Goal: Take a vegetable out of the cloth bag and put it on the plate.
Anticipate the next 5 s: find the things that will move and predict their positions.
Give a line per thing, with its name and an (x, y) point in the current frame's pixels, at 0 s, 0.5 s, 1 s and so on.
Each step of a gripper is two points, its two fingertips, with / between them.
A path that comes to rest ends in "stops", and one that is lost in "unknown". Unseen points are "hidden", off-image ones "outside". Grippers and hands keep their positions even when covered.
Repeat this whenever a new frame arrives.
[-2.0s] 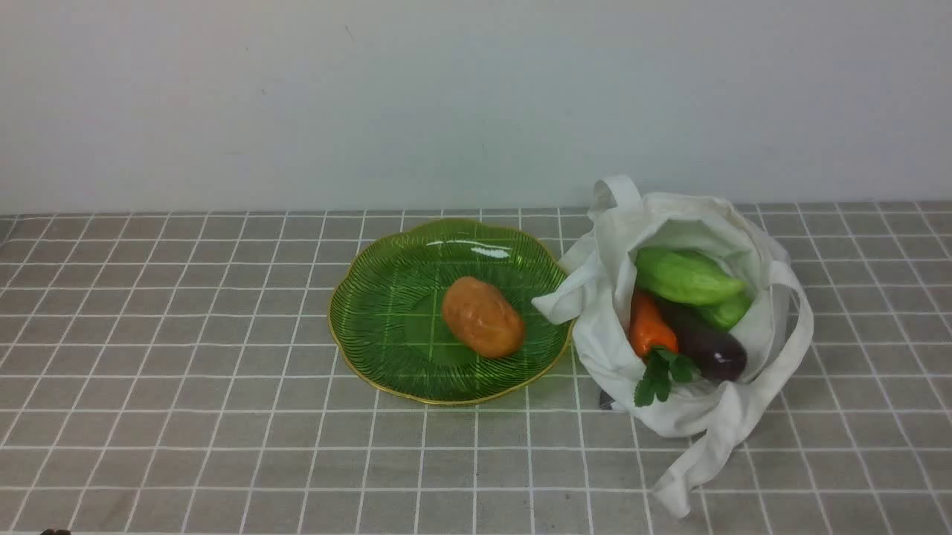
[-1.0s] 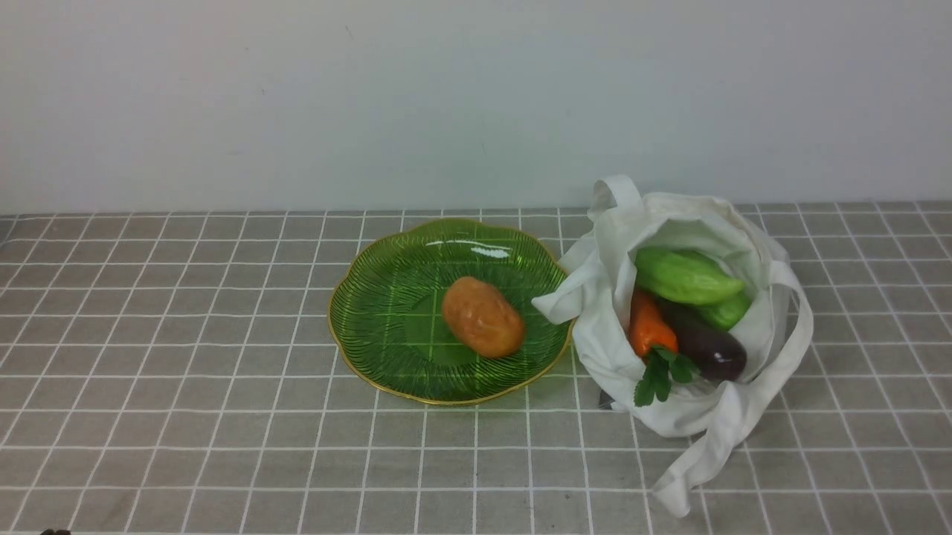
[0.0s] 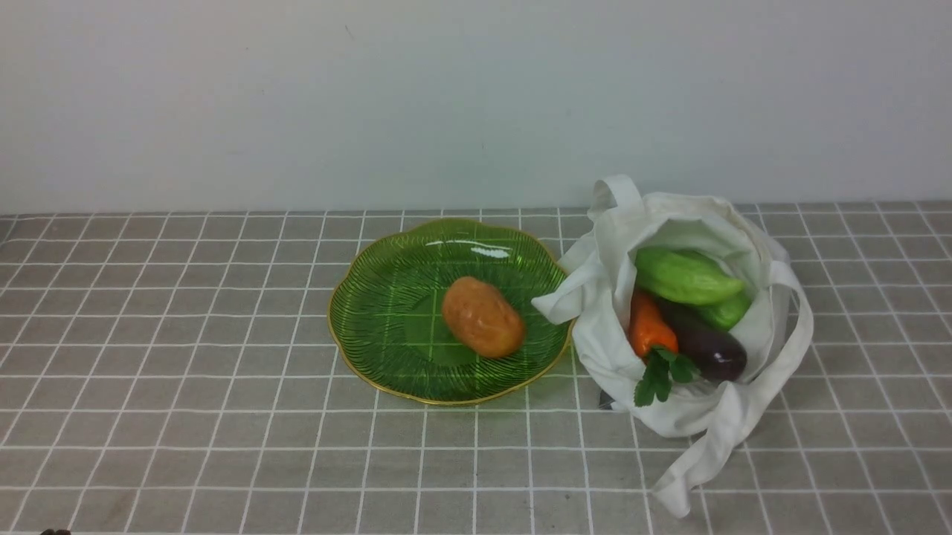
purple eggplant: (702, 340) (702, 340) (702, 340) (702, 340) (702, 340) (704, 342) (711, 343) (662, 332) (599, 318) (536, 304) (492, 312)
green cucumber: (687, 276) (687, 276) (687, 276) (687, 276) (687, 276) (687, 275) (665, 275) (666, 280) (672, 287) (679, 294) (680, 296)
robot's right gripper: outside outside outside (831, 357)/(849, 357) (716, 319)/(765, 310) (694, 361)/(740, 356) (700, 366)/(738, 361) (781, 343)/(827, 335) (831, 366)/(884, 358) (605, 338)/(649, 329) (464, 339)/(502, 330)

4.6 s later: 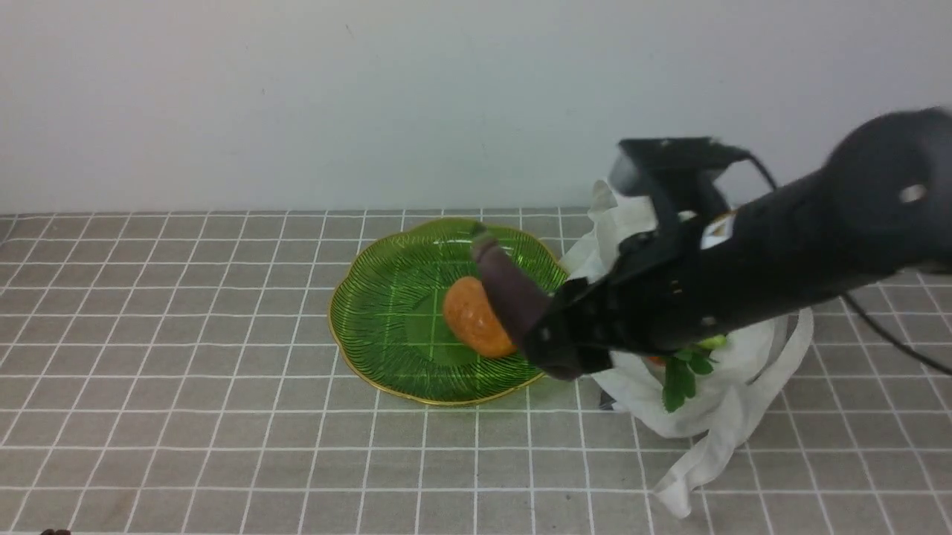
purple eggplant: (524, 302) (485, 314) (446, 327) (423, 335) stops
robot's right gripper: (543, 344)/(586, 333) (460, 334)/(499, 324) (452, 290)/(508, 267) (654, 60)/(661, 56) (932, 306)/(932, 306) (903, 387)/(903, 387) (903, 387)/(903, 387) outside outside outside outside

